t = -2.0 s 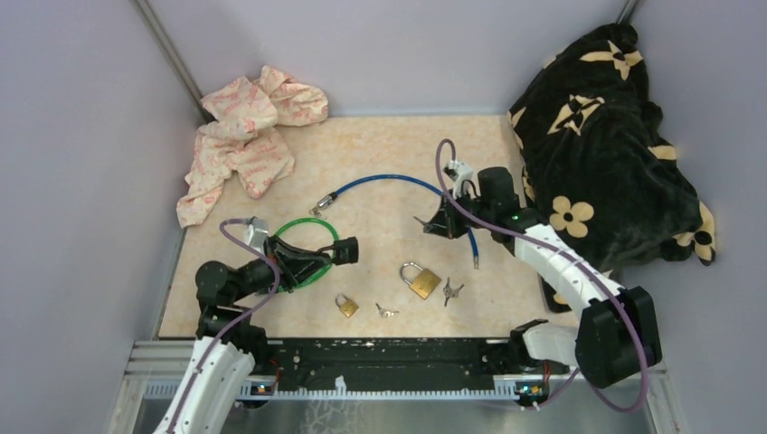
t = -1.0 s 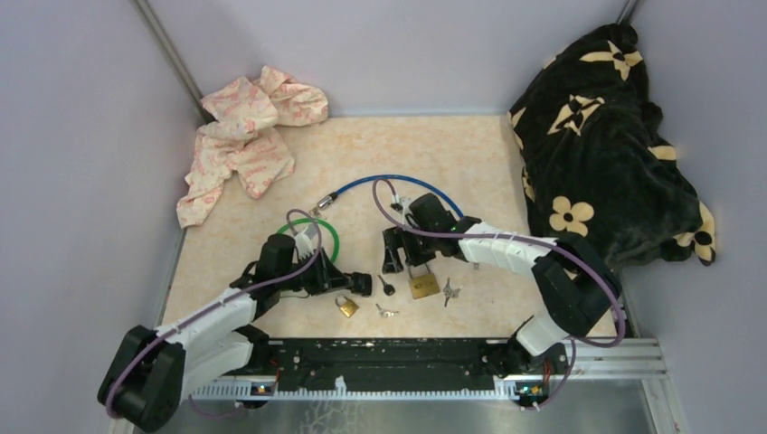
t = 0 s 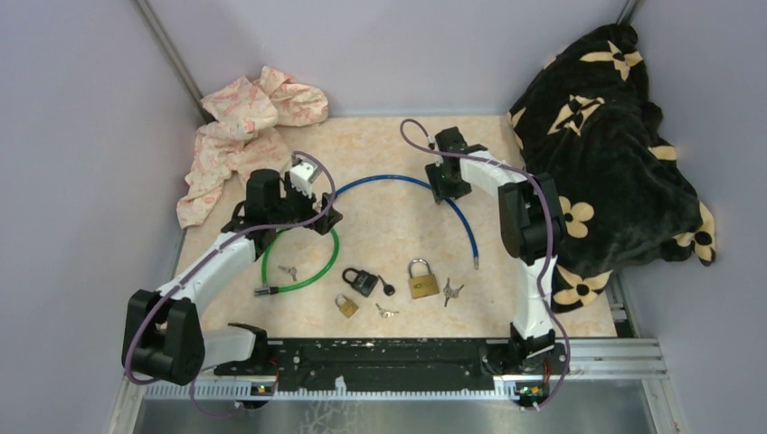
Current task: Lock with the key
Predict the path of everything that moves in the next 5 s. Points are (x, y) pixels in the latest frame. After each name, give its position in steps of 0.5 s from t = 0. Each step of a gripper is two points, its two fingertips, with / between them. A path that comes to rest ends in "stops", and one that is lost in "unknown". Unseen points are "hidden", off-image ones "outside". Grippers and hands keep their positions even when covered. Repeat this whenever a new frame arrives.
blue cable lock: (403, 209) (400, 215) (381, 215) (370, 231) (359, 222) (355, 223) (354, 221) (349, 208) (356, 202) (352, 184) (341, 168)
silver cable lock keys: hidden hidden hidden hidden (303, 259) (297, 271) (295, 274) (326, 264) (371, 274) (356, 274) (342, 247)
robot's left gripper: (317, 199)/(341, 215) (321, 204)/(343, 222) (319, 187)/(337, 216) (335, 192)/(336, 196) (328, 185)/(330, 188) (326, 192)/(328, 195) (326, 198)/(328, 201) (313, 214)/(331, 237) (317, 234)/(333, 258) (325, 243)/(335, 267) (320, 235)/(333, 261)
robot's right gripper: (439, 203)/(454, 199) (451, 205)/(452, 204) (413, 201)/(414, 200) (393, 217)/(394, 215) (400, 218)/(417, 203) (409, 230)/(421, 223) (414, 226)/(416, 225) (395, 185)/(398, 183) (393, 153)/(395, 151) (382, 127)/(385, 125) (384, 119)/(387, 117)

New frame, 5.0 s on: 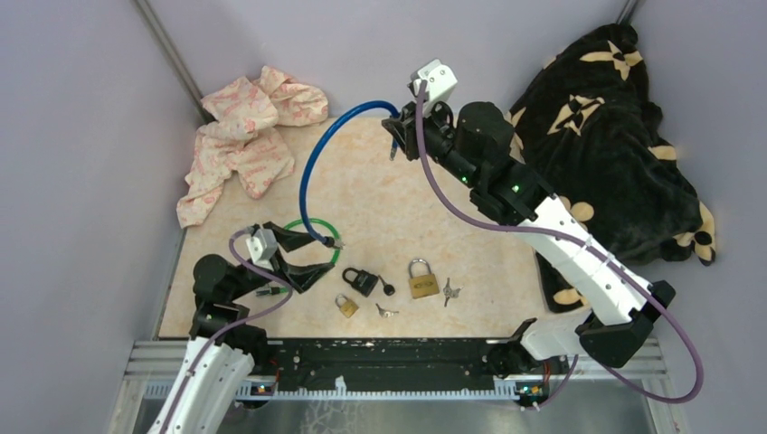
blue cable lock: (342, 168) (331, 171) (239, 197) (238, 215) (252, 236) (266, 257) (268, 257) (265, 252) (258, 241) (255, 236) (228, 217)
silver cable lock keys: (342, 246) (349, 260) (325, 226) (325, 238) (325, 246) (325, 255) (326, 255) (333, 245) (318, 249) (316, 248) (306, 245)
robot's left gripper: (320, 236)/(333, 262) (322, 236)/(322, 236) (263, 224)/(263, 224) (263, 242)/(263, 242) (262, 264)/(262, 264) (261, 264)/(261, 264) (261, 263)/(261, 263) (255, 260)/(255, 260) (255, 253)/(255, 253) (255, 251)/(255, 251) (259, 228)/(265, 243)
robot's right gripper: (385, 119)/(388, 116) (370, 125)/(373, 123) (272, 185)/(274, 182) (279, 200)/(280, 196) (311, 218)/(311, 213) (299, 224)/(299, 219) (302, 224)/(302, 220) (291, 232)/(291, 227) (312, 262)/(304, 213) (294, 269)/(286, 244) (288, 255)/(286, 245)

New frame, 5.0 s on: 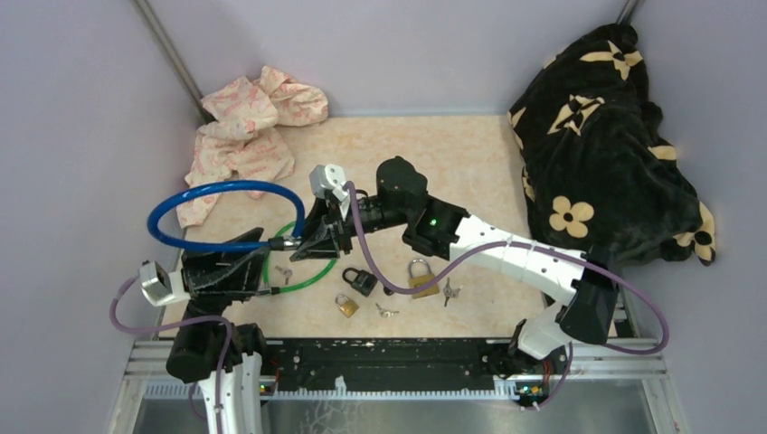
blue cable lock: (228, 217) (204, 235) (202, 244) (205, 238) (207, 230) (205, 237) (205, 237) (206, 239) (201, 211) (207, 200) (212, 202)
robot's left gripper: (259, 228)/(265, 243) (259, 227)/(267, 248) (263, 236)/(265, 241) (266, 234)/(267, 240) (268, 234)/(270, 240) (266, 234)/(269, 241) (266, 234)/(269, 241) (266, 234)/(268, 240) (262, 221)/(263, 224) (265, 220)/(266, 223) (268, 222)/(269, 226)
robot's right gripper: (289, 255)/(286, 245) (273, 259)/(271, 248) (276, 271)/(270, 241) (276, 239)/(274, 199) (262, 223)/(262, 220) (298, 251)/(298, 214) (303, 256)/(301, 238) (298, 251)/(298, 250) (293, 235)/(293, 233) (295, 259)/(301, 212) (291, 243)/(292, 211)

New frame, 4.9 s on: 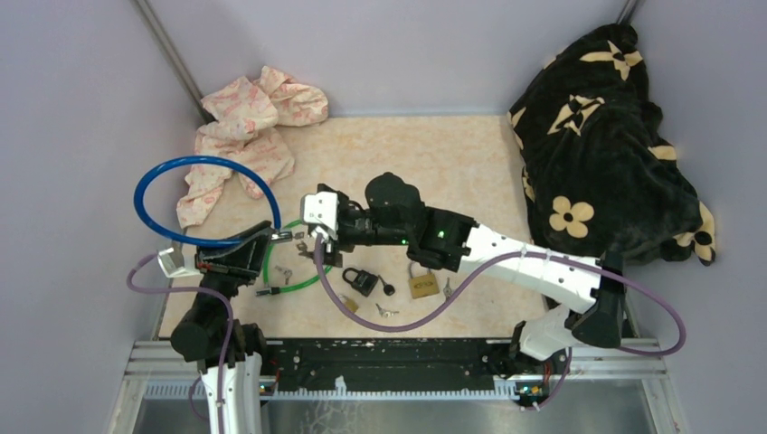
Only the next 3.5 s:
blue cable lock: (211, 203) (215, 200) (219, 201) (245, 213) (280, 216) (397, 222) (418, 224) (418, 224)
silver cable lock keys: (302, 245) (300, 242) (301, 242) (351, 227) (391, 226) (405, 228) stops
robot's left gripper: (267, 222)/(269, 226) (268, 223)/(270, 226) (270, 224)/(272, 228) (265, 216)/(266, 218) (298, 239)/(300, 234) (373, 235)/(388, 229) (335, 222)/(356, 220) (265, 231)/(280, 217)
robot's right gripper: (299, 251)/(301, 212) (293, 247)/(293, 231) (298, 238)/(298, 236) (383, 220)/(383, 219) (387, 223)/(388, 222) (404, 219)/(405, 218) (389, 228)/(411, 219) (403, 198)/(439, 187)

